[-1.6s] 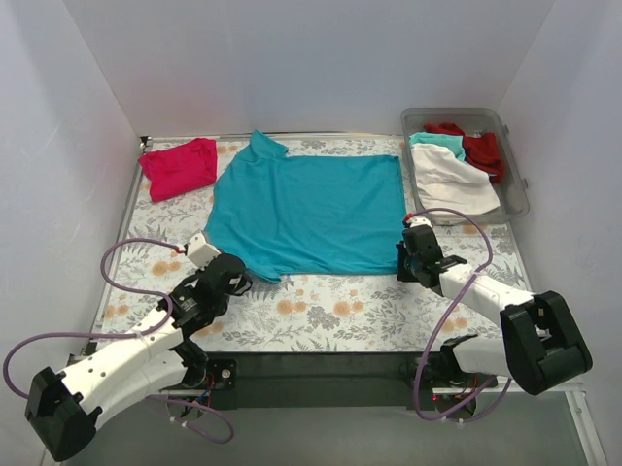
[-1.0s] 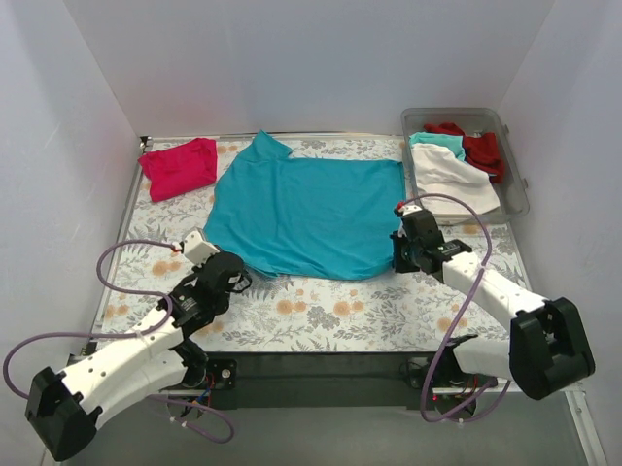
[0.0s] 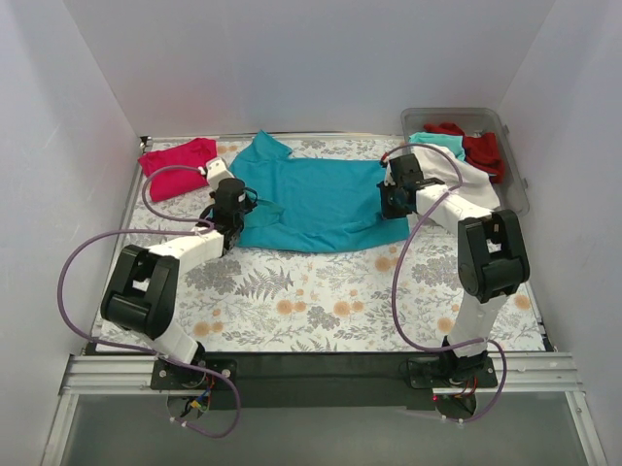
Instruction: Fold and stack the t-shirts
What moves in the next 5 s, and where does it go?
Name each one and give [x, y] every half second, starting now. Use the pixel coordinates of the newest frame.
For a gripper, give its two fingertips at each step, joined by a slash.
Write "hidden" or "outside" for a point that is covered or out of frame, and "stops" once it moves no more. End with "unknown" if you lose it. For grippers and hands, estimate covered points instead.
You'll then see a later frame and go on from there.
teal t-shirt: [308, 199] [308, 197] [308, 196] [306, 195] [306, 195] [305, 196] [302, 198] [300, 200] [298, 206] [299, 224] [301, 235]
robot's left gripper: [242, 194]/[244, 193] [240, 184]/[242, 183] [242, 180]/[244, 179] [230, 173]/[253, 160] [245, 189]/[271, 176] [262, 220]/[287, 209] [259, 224]/[283, 212] [251, 227]/[276, 215] [243, 233]/[269, 220] [240, 244]/[265, 229] [242, 268]/[267, 251]
robot's right gripper: [383, 217]/[385, 217] [388, 216]/[391, 216] [393, 216]/[396, 215] [385, 213]/[407, 212] [375, 204]/[397, 202] [362, 220]/[381, 219] [365, 205]/[384, 204] [366, 216]/[383, 214] [374, 229]/[384, 228] [376, 240]/[385, 239] [379, 267]/[390, 265]

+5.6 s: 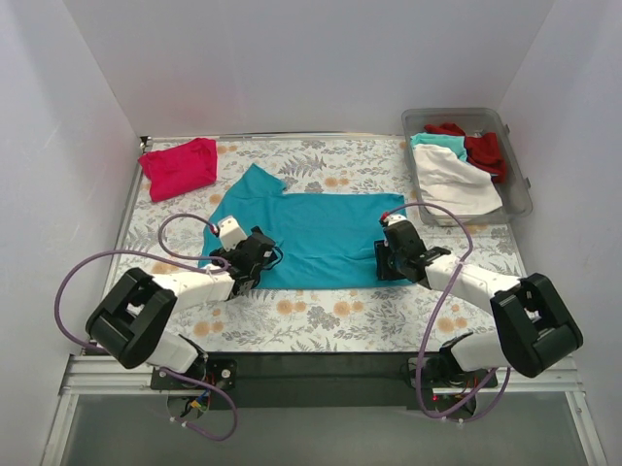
teal t-shirt: [301, 236] [302, 246] [304, 253] stops
robot's left gripper: [235, 265]/[263, 249] [237, 273]/[263, 256] [232, 274]/[260, 256] [239, 189]/[269, 176] [252, 186]/[278, 179] [251, 185]/[266, 180] [256, 182]/[259, 181] [256, 183]/[264, 180] [261, 180]/[268, 177] [262, 179]/[269, 176] [264, 182]/[266, 181]
robot's right gripper: [377, 273]/[388, 271] [373, 289]/[385, 287] [371, 282]/[387, 279] [357, 270]/[373, 265] stops

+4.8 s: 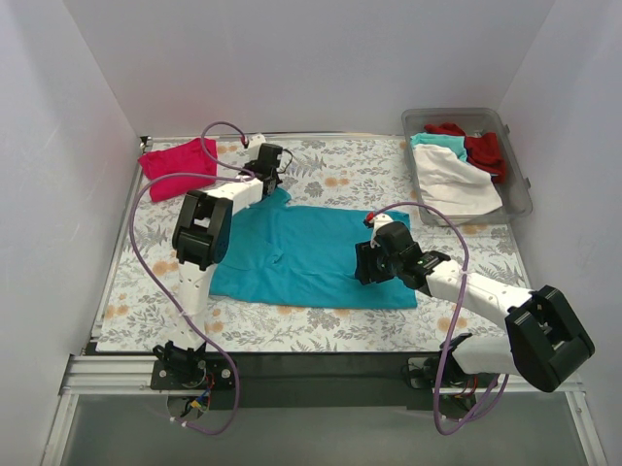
teal t-shirt: [305, 252] [305, 253] [305, 254] [305, 255] [305, 255] [306, 259] [308, 264] [309, 268] stops
robot's left gripper: [265, 181]/[267, 180] [253, 191]/[256, 190] [244, 188]/[247, 187] [241, 197]/[244, 196] [240, 197]/[242, 196] [230, 208]/[233, 206] [223, 228]/[226, 226] [222, 243]/[225, 241] [220, 252]/[223, 250] [218, 260]/[233, 248] [227, 242]/[251, 227]
robot's right gripper: [356, 274]/[371, 269] [356, 229]/[376, 225] [376, 211]/[395, 209] [391, 210]/[409, 209] [400, 215]/[406, 215] [402, 220]/[404, 220] [398, 246]/[401, 245] [405, 254]/[408, 254] [408, 261]/[411, 261] [398, 266]/[418, 265] [360, 258]/[379, 252]

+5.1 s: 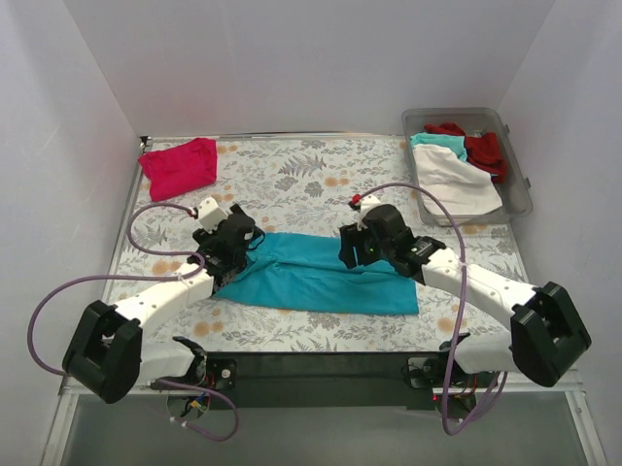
teal t-shirt: [306, 273] [305, 273] [305, 273] [305, 273] [302, 275] [299, 276] [296, 275] [298, 275] [308, 269] [316, 266] [319, 270]
robot's left gripper: [221, 239]/[244, 223] [199, 230]/[217, 212] [212, 225]/[228, 209] [219, 221]/[228, 212] [220, 221]/[222, 219] [210, 228]/[212, 226] [194, 228]/[203, 217] [232, 236]/[246, 226] [244, 251]/[258, 240] [272, 214]/[286, 206] [315, 198]/[330, 196]
robot's right gripper: [339, 256]/[357, 248] [272, 252]/[284, 241] [251, 261]/[262, 250] [255, 261]/[257, 258] [255, 280]/[256, 278] [264, 288]/[275, 274] [282, 255]/[296, 244] [309, 261]/[323, 251] [323, 266]/[337, 258] [324, 278]/[338, 270] [312, 299]/[325, 288]

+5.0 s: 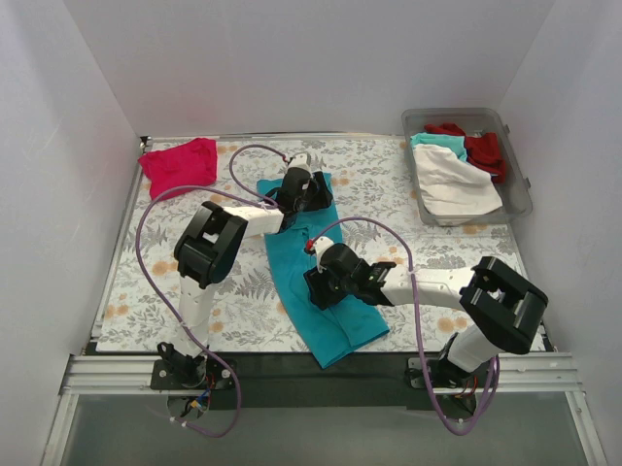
teal t-shirt: [319, 270] [319, 270] [319, 270] [320, 253] [321, 237] [322, 230] stops
robot's left gripper: [315, 198]/[330, 196] [286, 188]/[303, 184] [277, 226]/[294, 222] [289, 212]/[304, 207] [295, 192]/[311, 188] [294, 176]/[313, 173] [275, 220]/[294, 214] [272, 289]/[291, 282] [281, 301]/[300, 295] [288, 307]/[302, 303] [293, 312]/[296, 311]
robot's right gripper: [312, 299]/[325, 288] [314, 267]/[330, 256] [318, 248]/[333, 239] [316, 241]/[331, 234] [318, 218]/[333, 213] [330, 218]/[346, 211] [355, 264]/[372, 258] [356, 293]/[372, 287] [351, 304]/[368, 299] [352, 306]/[367, 301] [356, 307]/[359, 306]

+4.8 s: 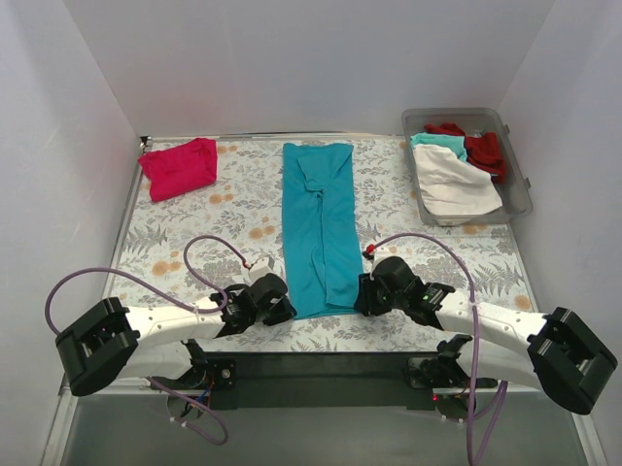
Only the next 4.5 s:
teal t-shirt: [322, 230] [322, 234] [321, 227] [318, 211] [318, 202] [319, 190] [320, 183] [320, 187] [322, 203] [327, 230]
robot's left gripper: [293, 312]/[296, 311] [293, 316]/[296, 316] [298, 290]/[301, 290] [289, 237]/[291, 236] [293, 217]/[296, 216] [292, 197]/[295, 196] [292, 182]/[294, 181] [287, 214]/[289, 213] [286, 262]/[288, 262] [289, 298]/[291, 298]
robot's right gripper: [354, 305]/[362, 303] [352, 314]/[355, 313] [347, 295]/[350, 294] [342, 249]/[345, 248] [342, 227]/[345, 226] [345, 209]/[347, 209] [347, 197]/[349, 197] [354, 230]/[356, 229] [353, 265]/[356, 264] [359, 300]/[362, 299]

